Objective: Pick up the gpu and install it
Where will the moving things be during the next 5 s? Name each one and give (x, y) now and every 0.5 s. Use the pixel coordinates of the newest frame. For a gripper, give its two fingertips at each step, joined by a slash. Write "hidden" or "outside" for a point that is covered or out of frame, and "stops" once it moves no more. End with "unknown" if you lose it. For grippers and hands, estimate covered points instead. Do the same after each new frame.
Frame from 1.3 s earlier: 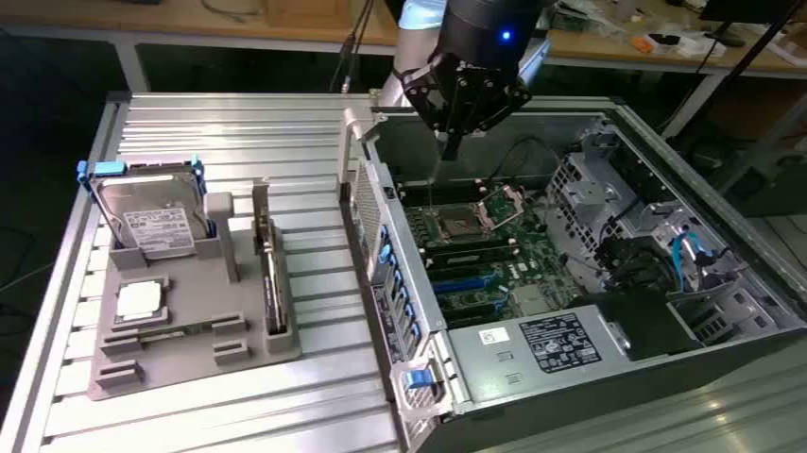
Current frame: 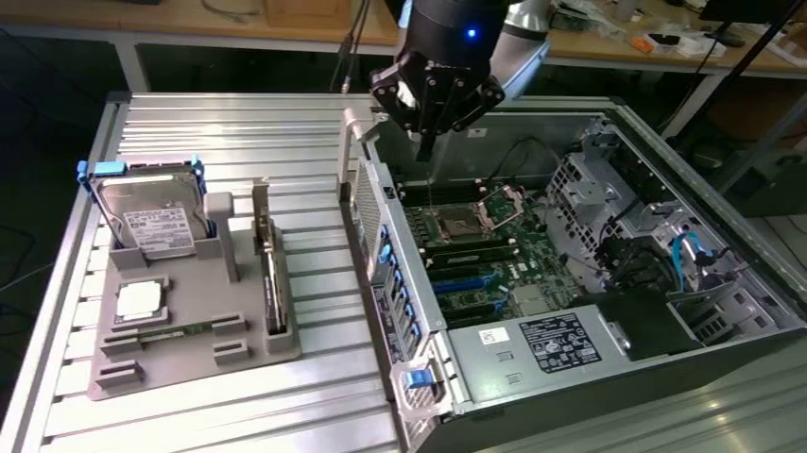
gripper: (425, 155)/(424, 155) (413, 155)/(412, 155) (400, 156)/(399, 156) (389, 156)/(388, 156) (380, 157)/(380, 157) (372, 157)/(372, 157) (364, 158)/(364, 158) (355, 158)/(355, 158) (346, 158)/(345, 158) (337, 159)/(336, 159) (327, 159)/(326, 159)

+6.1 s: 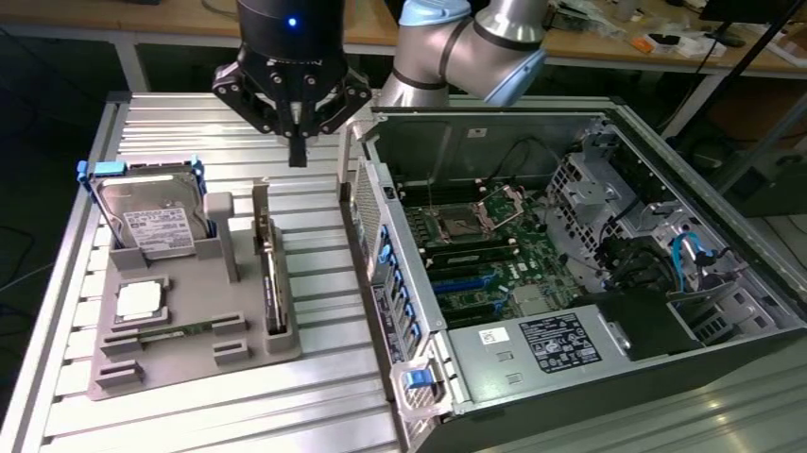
gripper: (301, 160)/(300, 160) (289, 161)/(288, 161) (276, 161)/(276, 161) (264, 162)/(264, 162) (252, 163)/(251, 163) (243, 163)/(243, 163) (243, 163)/(242, 163) (243, 163)/(242, 163) (254, 163)/(231, 163) (264, 163)/(221, 164) (263, 167)/(220, 169)

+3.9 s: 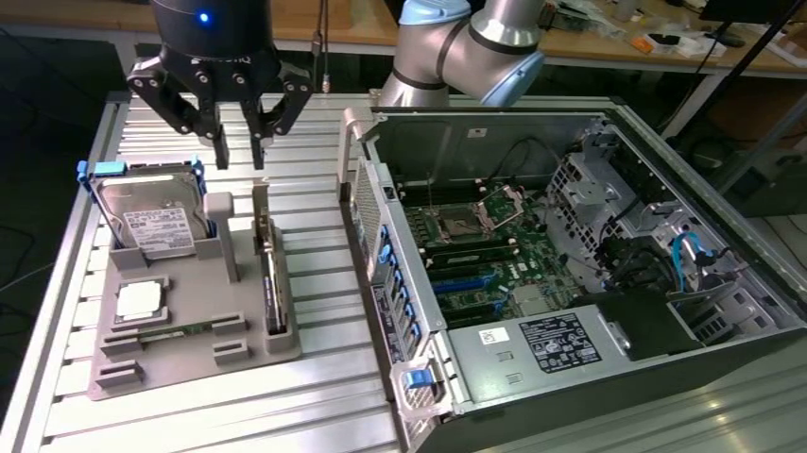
gripper: (253, 163)/(232, 163) (264, 163)/(221, 163) (263, 166)/(220, 168) (263, 171)/(220, 175) (263, 178)/(221, 182) (264, 185)/(222, 189) (264, 192)/(224, 196) (265, 199)/(224, 203) (266, 210)/(226, 214) (268, 221)/(228, 226) (279, 227)/(241, 232)

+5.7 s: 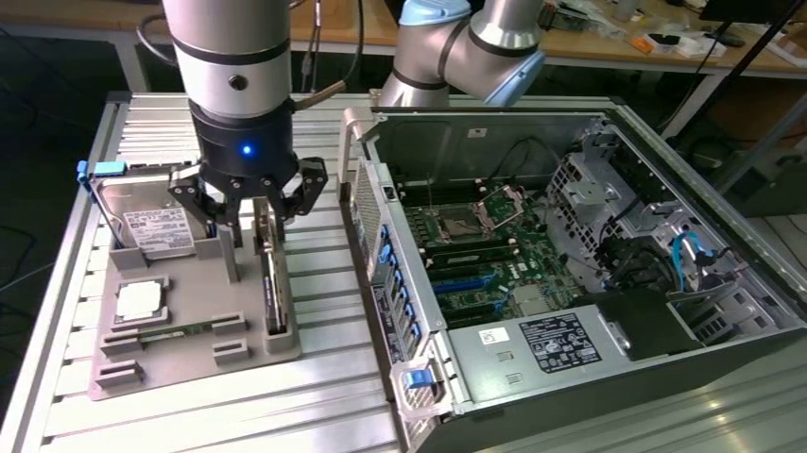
gripper: (280, 235)/(242, 240) (280, 242)/(243, 247) (281, 249)/(244, 254) (281, 256)/(245, 261) (285, 261)/(249, 266) (286, 266)/(252, 271) (286, 271)/(252, 276) (287, 273)/(253, 278) (287, 273)/(253, 278) (284, 274)/(256, 278) (278, 275)/(262, 277)

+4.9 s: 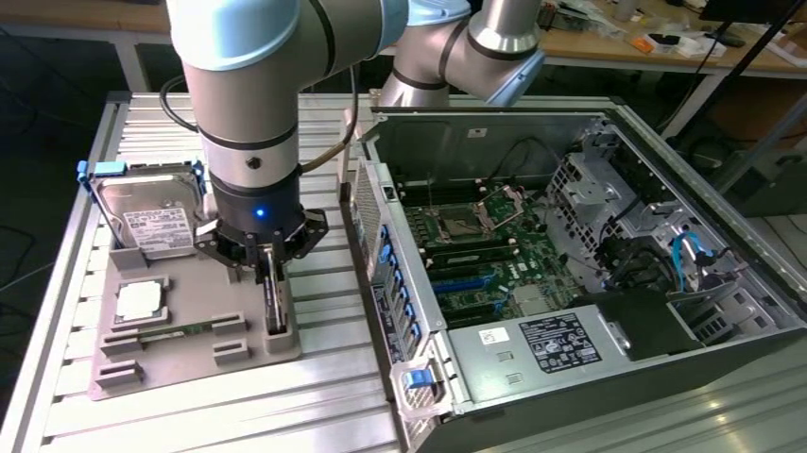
graphics card with metal bracket: (271, 268) (271, 268) (270, 267) (269, 260) (268, 254) (267, 248) (266, 240) (265, 232) (264, 224) (264, 215) (262, 205)
gripper: (278, 275)/(262, 277) (277, 275)/(262, 277) (277, 274)/(262, 276) (277, 268)/(262, 270) (276, 261)/(260, 263) (275, 254)/(259, 256) (275, 247)/(258, 249) (274, 238)/(257, 240) (273, 228)/(256, 230) (272, 218)/(254, 220) (271, 208)/(253, 210)

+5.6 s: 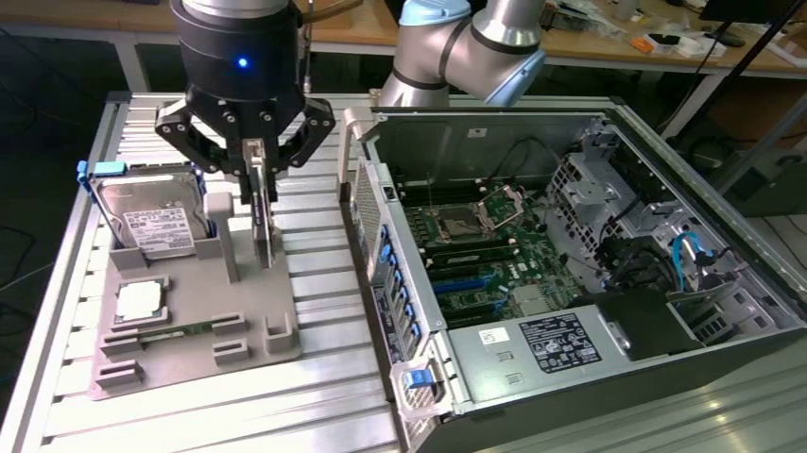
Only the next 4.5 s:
graphics card with metal bracket: (261, 194) (260, 184) (259, 175) (258, 166) (258, 157) (258, 148) (258, 140) (278, 140) (297, 139) (317, 138)
gripper: (270, 197)/(251, 199) (269, 188)/(250, 190) (268, 179)/(249, 181) (268, 171)/(247, 173) (266, 158)/(246, 160) (265, 145)/(244, 147) (267, 139)/(246, 140) (285, 138)/(264, 139) (300, 138)/(279, 139) (317, 137)/(297, 138)

